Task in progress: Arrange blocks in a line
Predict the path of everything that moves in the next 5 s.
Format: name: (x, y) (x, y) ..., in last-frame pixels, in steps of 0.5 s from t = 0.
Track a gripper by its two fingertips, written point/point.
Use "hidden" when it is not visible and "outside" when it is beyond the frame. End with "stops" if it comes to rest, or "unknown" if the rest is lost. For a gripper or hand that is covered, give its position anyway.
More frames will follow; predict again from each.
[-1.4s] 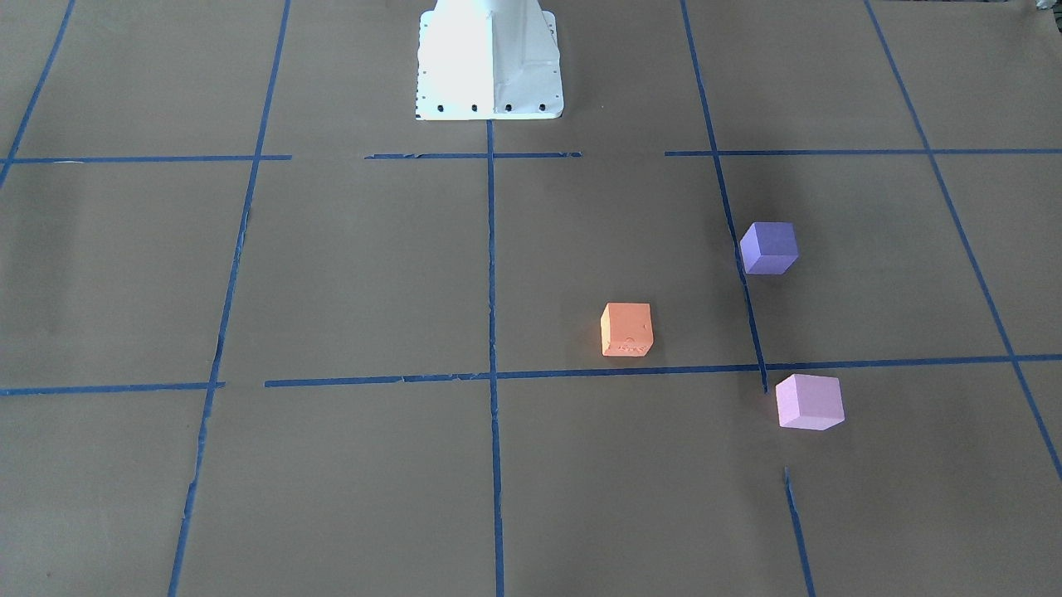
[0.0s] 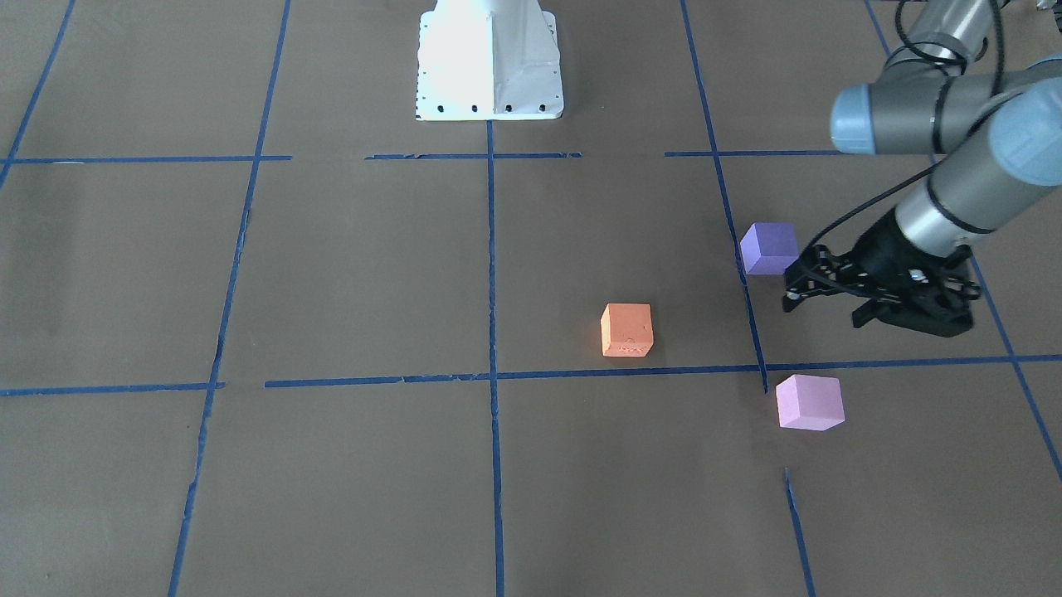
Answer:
orange block: (626, 330) (626, 330) (627, 331) (630, 332) (633, 334) (658, 333) (719, 329) (781, 325) stops
robot's left gripper: (852, 323)/(787, 307) (711, 335)/(649, 331) (676, 334)/(616, 335) (657, 327)/(600, 330) (646, 328)/(605, 330) (682, 328)/(646, 327) (783, 321)/(749, 321) (799, 323)/(766, 324) (821, 319)/(766, 320) (913, 329)/(852, 331) outside/(1027, 296)

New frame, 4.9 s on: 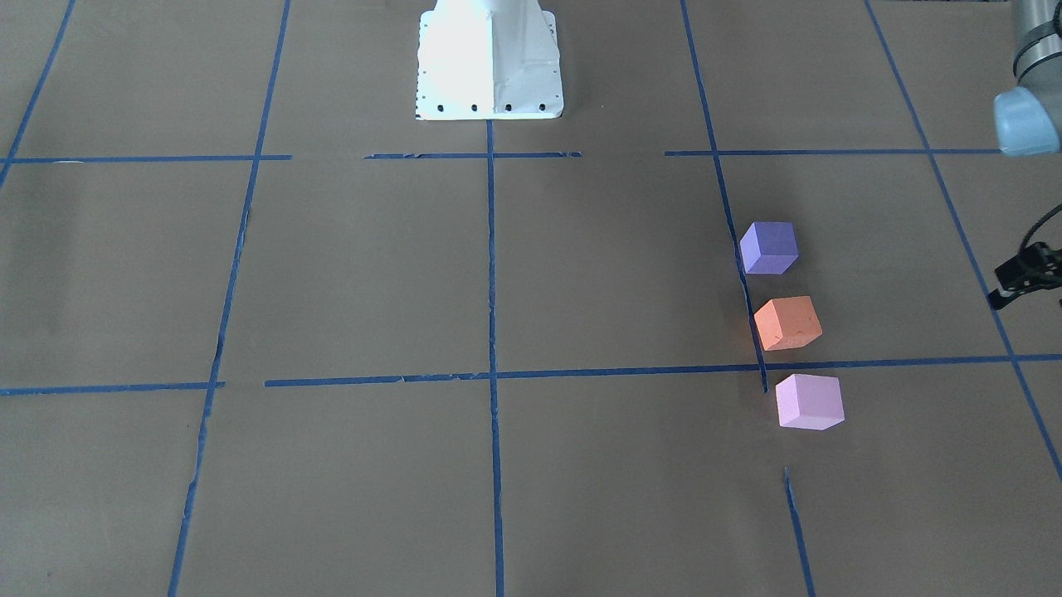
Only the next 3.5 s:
robot's left gripper: outside/(995, 305) outside outside stops

